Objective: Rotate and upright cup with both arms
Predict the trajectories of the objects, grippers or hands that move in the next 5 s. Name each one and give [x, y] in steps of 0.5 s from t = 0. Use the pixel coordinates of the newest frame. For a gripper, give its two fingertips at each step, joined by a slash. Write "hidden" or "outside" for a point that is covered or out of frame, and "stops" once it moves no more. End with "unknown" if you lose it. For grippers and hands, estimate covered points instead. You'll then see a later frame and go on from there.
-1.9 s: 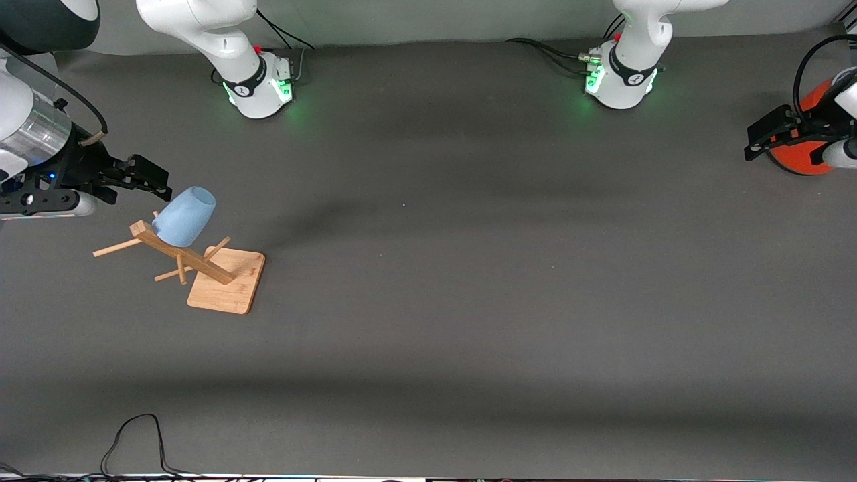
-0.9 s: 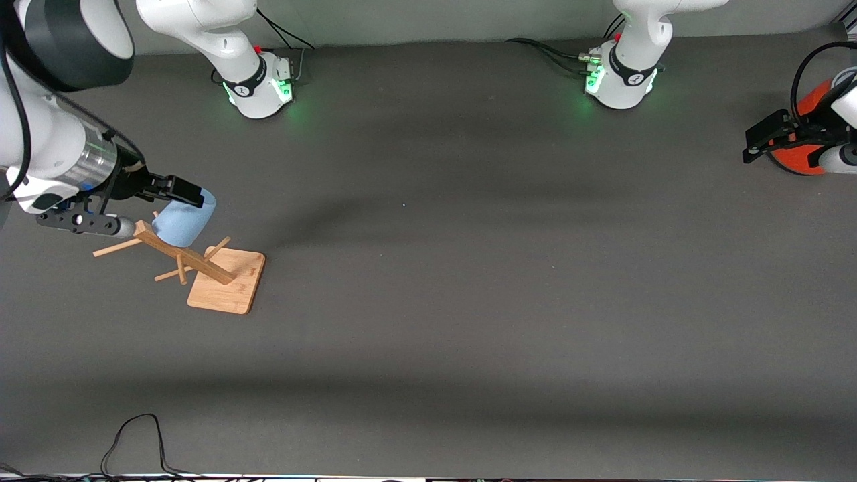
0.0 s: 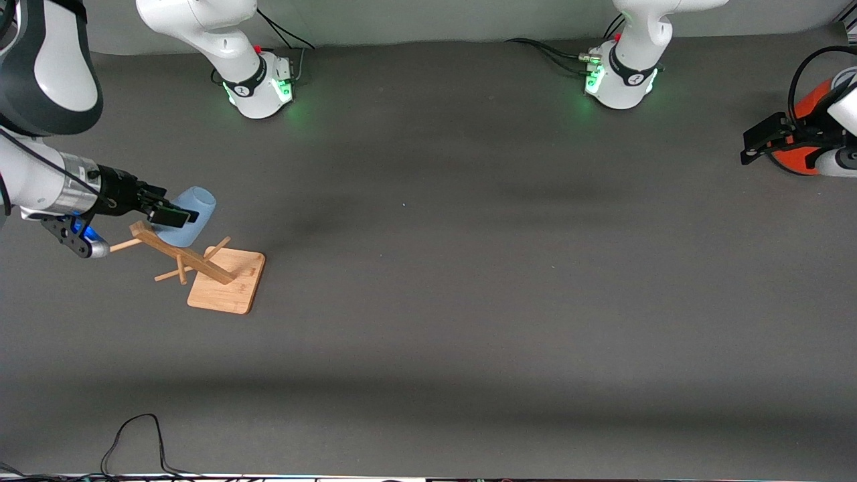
light blue cup: [185, 217] [188, 221] [189, 222] [190, 220] [183, 213] [185, 206] [202, 200] [239, 189] [339, 209] [439, 248] [494, 257]
robot's left gripper: [746, 159]/[805, 163] [746, 159]/[805, 163] [746, 159]/[805, 163] [746, 159]/[805, 163] [746, 159]/[805, 163] [747, 159]/[807, 162] [749, 158]/[810, 161] [751, 158]/[812, 161] [750, 159]/[810, 161] [745, 163]/[804, 166] [730, 185]/[785, 183]
robot's right gripper: [165, 195]/[195, 217] [181, 206]/[208, 229] [186, 206]/[211, 227] [191, 205]/[213, 225] [187, 195]/[206, 217] [189, 187]/[206, 210] [208, 181]/[225, 205] [242, 169]/[261, 193] [340, 194]/[364, 212] [433, 239]/[460, 251] [486, 248]/[513, 253]

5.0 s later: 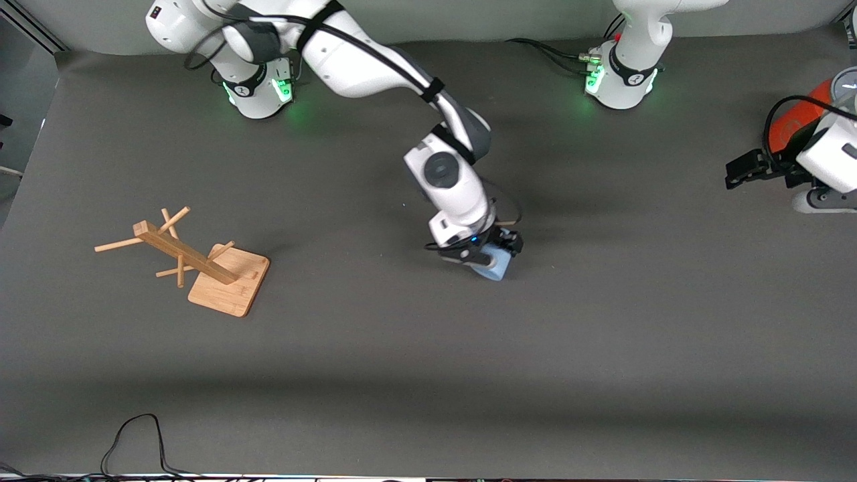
robot's left gripper: [730, 184]/[785, 183] [713, 199]/[763, 189] [678, 223]/[716, 197] [635, 262]/[661, 225] [573, 286]/[595, 249] [511, 290]/[532, 256] [485, 281]/[503, 249] [488, 250]/[496, 235] [493, 240]/[495, 236] [494, 249]/[495, 246] [488, 259]/[488, 255]
robot's right gripper: [485, 249]/[512, 254] [486, 248]/[514, 246] [470, 242]/[504, 239] [467, 226]/[502, 220] [413, 240]/[451, 233] [314, 228]/[360, 220] [233, 227]/[283, 221] [181, 206]/[231, 198] [129, 202]/[179, 193] [125, 203]/[174, 194] [134, 195]/[183, 187]

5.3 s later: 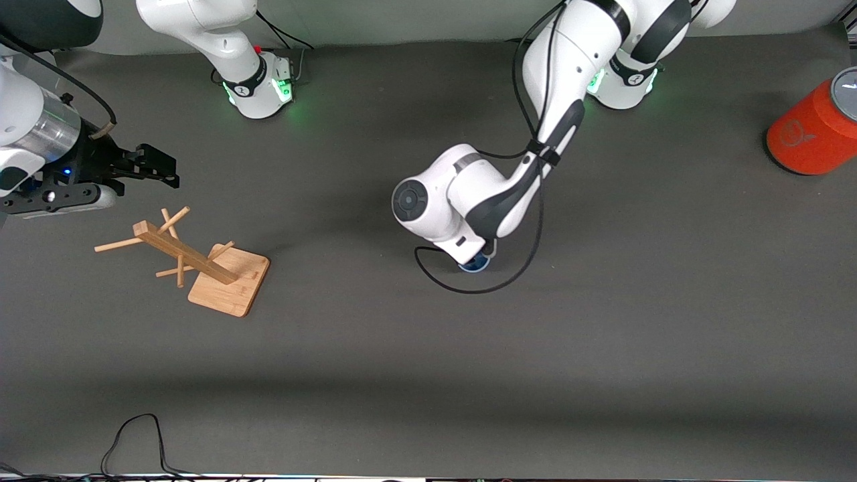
robot's left gripper: [474, 244]/[474, 241] [473, 250]/[474, 232] [474, 250]/[478, 215] [480, 231]/[490, 194] [533, 225]/[564, 190] [586, 219]/[630, 192] [586, 219]/[630, 192] [601, 215]/[648, 194] [602, 216]/[650, 197] [602, 216]/[650, 197] [605, 218]/[656, 204]
robot's right gripper: [125, 191]/[176, 184] [119, 193]/[171, 187] [112, 195]/[163, 188] [102, 196]/[153, 191] [103, 194]/[154, 190] [107, 195]/[158, 190] [104, 198]/[155, 193] stops

